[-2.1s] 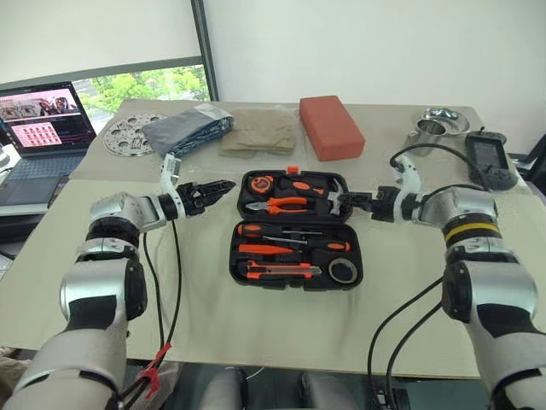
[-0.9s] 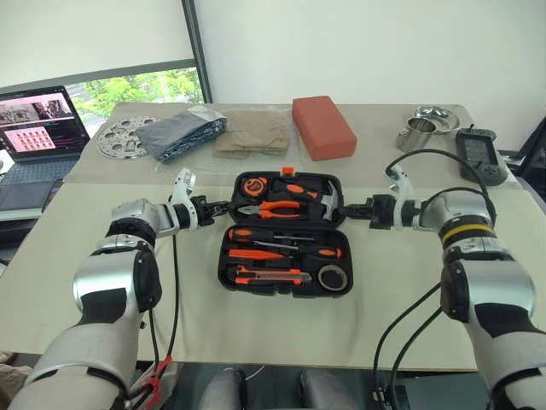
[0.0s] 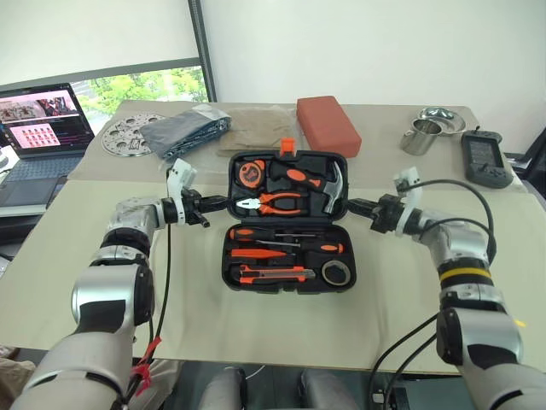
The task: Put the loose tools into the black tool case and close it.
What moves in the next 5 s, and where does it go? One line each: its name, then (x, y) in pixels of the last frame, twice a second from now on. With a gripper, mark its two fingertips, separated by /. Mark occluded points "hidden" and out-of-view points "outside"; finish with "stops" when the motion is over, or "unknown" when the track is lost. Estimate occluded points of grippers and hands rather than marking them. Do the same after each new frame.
black tool case with orange latch: (288, 222) (283, 222) (281, 236) (281, 244) (282, 252) (282, 244) (285, 231) (287, 229) (292, 229) stops
left gripper: (231, 204)/(229, 199) (225, 202)/(224, 197) (219, 214)/(216, 209) (215, 204)/(207, 194) (211, 195)/(197, 178) (234, 215)/(225, 197) (263, 238)/(258, 220) (271, 238)/(266, 220) (276, 239)/(272, 220) stops
right gripper: (346, 206)/(348, 202) (346, 213)/(348, 208) (346, 222)/(350, 218) (354, 264)/(360, 250) (363, 305)/(370, 283) (345, 287)/(355, 269) (328, 246)/(343, 237) (324, 249)/(342, 237) (308, 253)/(317, 247) (305, 267)/(311, 263) (305, 261)/(310, 258)

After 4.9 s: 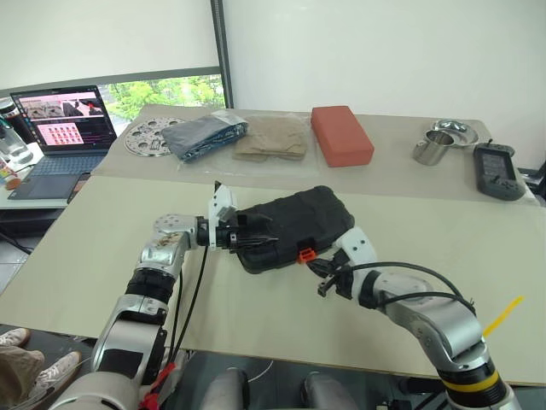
left gripper: (278, 239)/(273, 220) (278, 238)/(273, 220) (278, 238)/(273, 219) (278, 237)/(272, 218) (278, 236)/(273, 217) (278, 235)/(273, 216) (279, 236)/(274, 215) (285, 241)/(282, 217) (290, 243)/(288, 217) (294, 243)/(291, 218) (295, 243)/(293, 218)
right gripper: (306, 263)/(311, 260) (299, 255)/(305, 250) (297, 258)/(303, 255) (295, 262)/(300, 259) (295, 262)/(301, 258) (298, 262)/(304, 258) (300, 260)/(305, 257) (303, 262)/(308, 258) (302, 262)/(312, 257) (300, 263)/(318, 253) (302, 262)/(317, 254)

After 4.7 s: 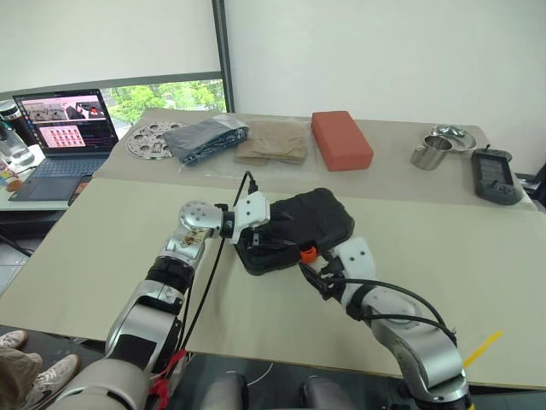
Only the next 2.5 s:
black tool case with orange latch: (293, 231) (293, 231) (291, 231) (284, 231) (279, 230) (279, 229)
left gripper: (295, 243)/(293, 218) (295, 243)/(293, 218) (293, 244)/(291, 218) (277, 243)/(272, 220) (251, 242)/(241, 223) (223, 250)/(210, 236)
right gripper: (299, 263)/(321, 252) (304, 261)/(314, 256) (303, 259)/(310, 256) (317, 258)/(325, 254) (346, 257)/(354, 252) (370, 257)/(382, 248)

